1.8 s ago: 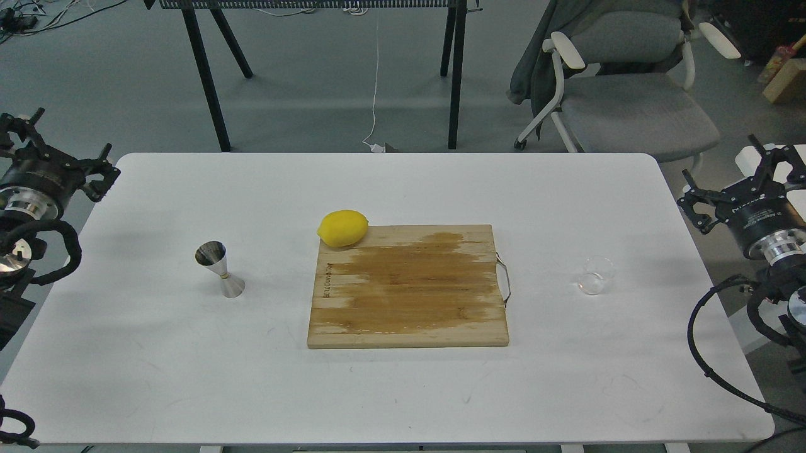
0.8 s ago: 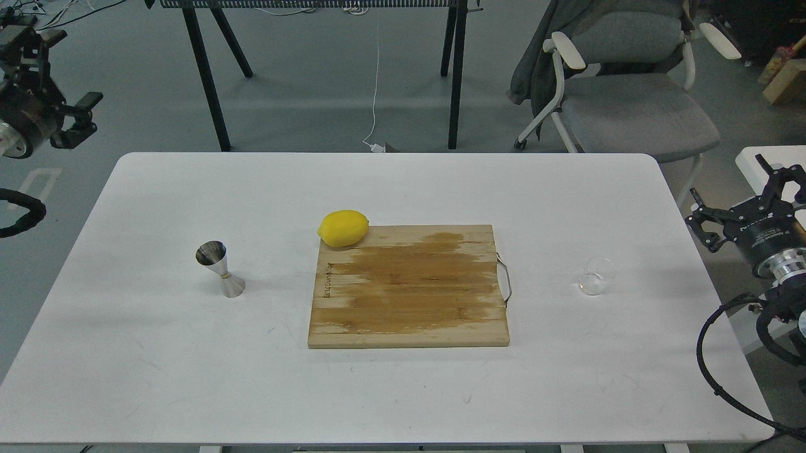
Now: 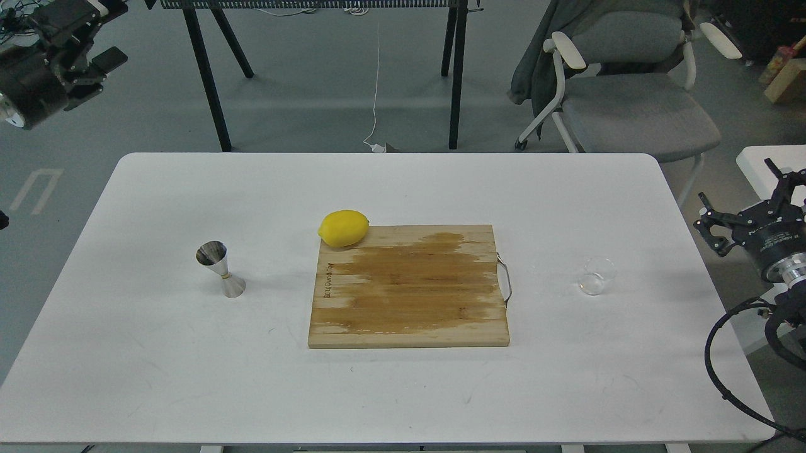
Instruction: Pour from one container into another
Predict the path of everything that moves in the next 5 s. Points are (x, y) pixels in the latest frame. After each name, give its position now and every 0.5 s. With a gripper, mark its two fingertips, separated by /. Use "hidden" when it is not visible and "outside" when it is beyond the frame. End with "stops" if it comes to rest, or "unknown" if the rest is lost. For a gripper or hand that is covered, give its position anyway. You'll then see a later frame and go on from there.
steel jigger: (220, 269) (220, 269) (220, 269) (220, 269) (220, 269) (220, 269) (220, 269) (222, 268) (224, 267) (226, 255) (281, 174)
robot's left gripper: (124, 11)/(122, 56) (106, 61)/(80, 82) (116, 141)/(71, 140) (162, 282)/(120, 277) (207, 317)/(169, 314) (229, 294)/(191, 290) (237, 280)/(199, 276) (259, 280)/(221, 276) (259, 267)/(226, 263) (236, 256)/(231, 256) (235, 174)/(230, 174)
robot's right gripper: (769, 161)/(707, 192) (770, 173)/(709, 203) (772, 183)/(711, 212) (772, 186)/(711, 214) (772, 186)/(711, 215) (773, 186)/(712, 215) (774, 188)/(713, 217) (780, 188)/(719, 216) (786, 192)/(724, 221) stops

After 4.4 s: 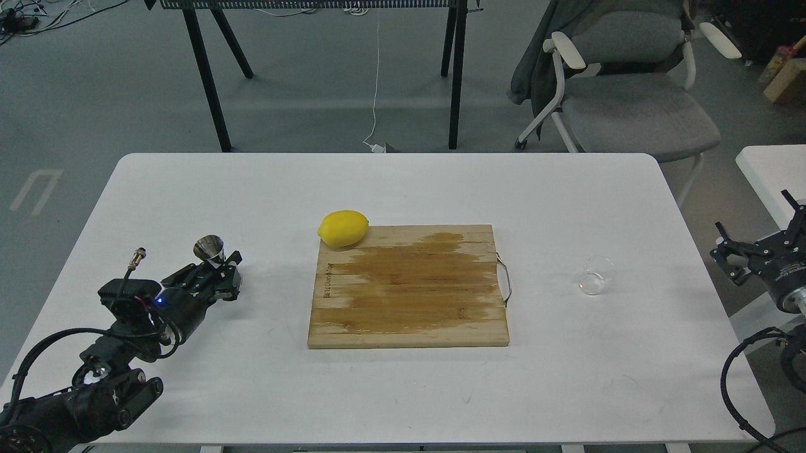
steel jigger: (219, 264) (275, 183) (330, 102) (408, 125) (418, 210) (420, 260) (415, 270) stops
robot's left gripper: (238, 256)/(231, 256) (235, 197)/(231, 197) (335, 63)/(330, 62) (468, 160)/(464, 157) (451, 243)/(447, 239) (436, 271)/(428, 261) (438, 277)/(422, 258) (441, 284)/(413, 251) (425, 284)/(397, 251) (373, 300)/(346, 270) (212, 190)/(176, 178)

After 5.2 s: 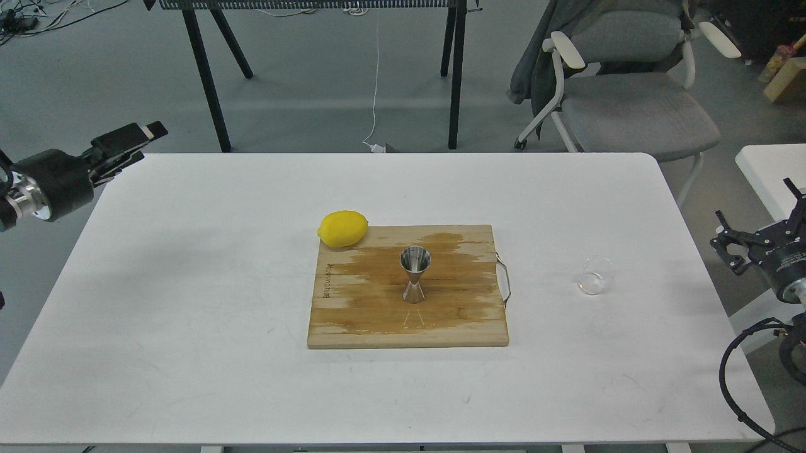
small clear glass cup: (594, 276) (594, 276) (594, 276) (594, 276) (594, 276) (595, 276) (596, 276) (597, 276) (592, 272) (559, 230) (495, 222)
robot's left gripper: (164, 133)/(141, 153) outside/(4, 85) (4, 70)/(56, 113) (8, 84)/(58, 126) (14, 93)/(63, 134) (22, 102)/(69, 142) (23, 111)/(69, 150) (24, 117)/(70, 156) (22, 119)/(68, 157) (29, 123)/(74, 161) (31, 124)/(75, 162)
robot's right gripper: (789, 181)/(725, 210) (721, 176)/(669, 213) (703, 264)/(660, 292) (676, 295)/(629, 303) (645, 301)/(600, 309) (636, 284)/(591, 292) (619, 271)/(577, 280) (611, 268)/(585, 274) (599, 272)/(583, 276) (565, 202)/(550, 211) (465, 146)/(455, 164)

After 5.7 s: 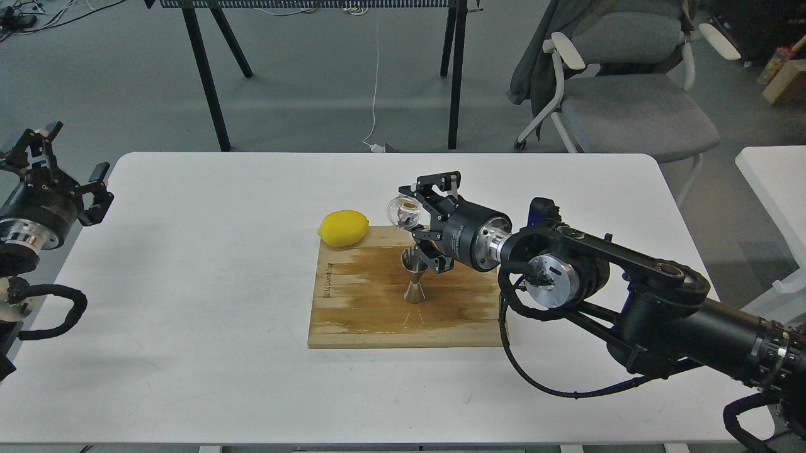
small clear glass cup: (408, 211) (409, 219) (414, 223) (417, 227) (422, 231) (419, 233) (418, 230) (424, 220) (419, 227) stops
robot's right gripper: (406, 192)/(405, 211) (398, 201)/(398, 220) (409, 209)/(411, 227) (413, 208)/(417, 226) (414, 213)/(419, 230) (411, 215)/(417, 232) (410, 212)/(417, 228) (416, 207)/(424, 222) (409, 214)/(418, 228) (408, 217)/(418, 229) (404, 210)/(415, 220)

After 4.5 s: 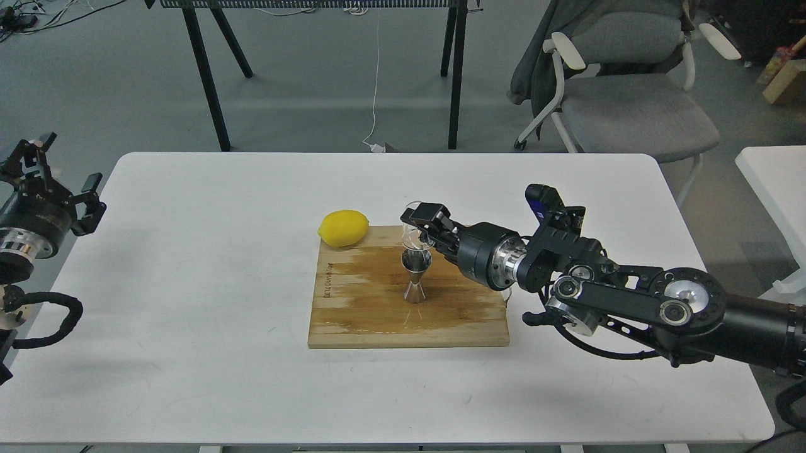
small clear glass cup: (417, 226) (416, 222) (414, 220) (412, 218) (414, 220) (487, 186) (615, 199) (623, 247) (616, 272) (598, 273) (595, 271)
robot's left gripper: (52, 138)/(94, 174) (52, 138)/(94, 174) (52, 140)/(94, 176) (52, 140)/(93, 177) (52, 140)/(94, 177) (59, 145)/(100, 181) (59, 145)/(100, 181) (71, 147)/(111, 183) (78, 150)/(117, 185) (77, 154)/(117, 189) (72, 157)/(111, 192)
robot's right gripper: (408, 216)/(418, 229) (404, 210)/(415, 220) (402, 209)/(414, 219) (401, 211)/(412, 220) (404, 214)/(416, 222) (467, 141)/(469, 158) (626, 184)/(607, 192) (631, 250)/(612, 252) (633, 264)/(612, 266) (612, 269)/(588, 272) (622, 266)/(576, 271)

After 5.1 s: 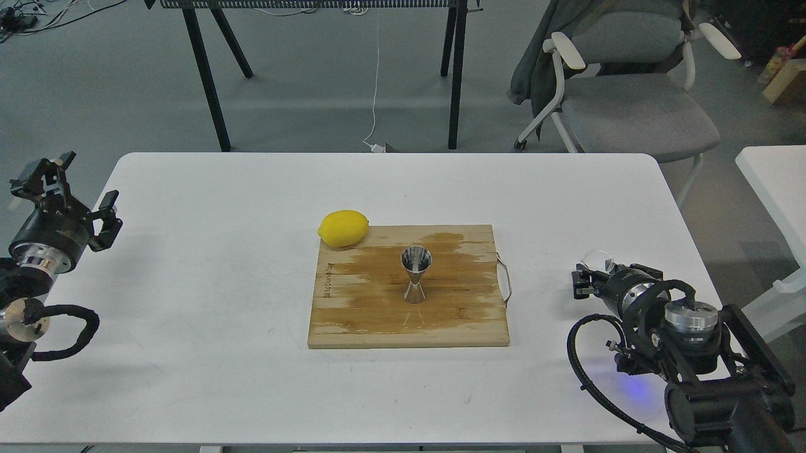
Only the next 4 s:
robot's right gripper: (622, 265)/(575, 270) (624, 265)/(575, 270) (622, 266)/(574, 271) (622, 266)/(573, 271) (622, 266)/(574, 272) (622, 266)/(574, 272) (618, 264)/(570, 270) (649, 228)/(596, 238) (709, 81)/(642, 122)

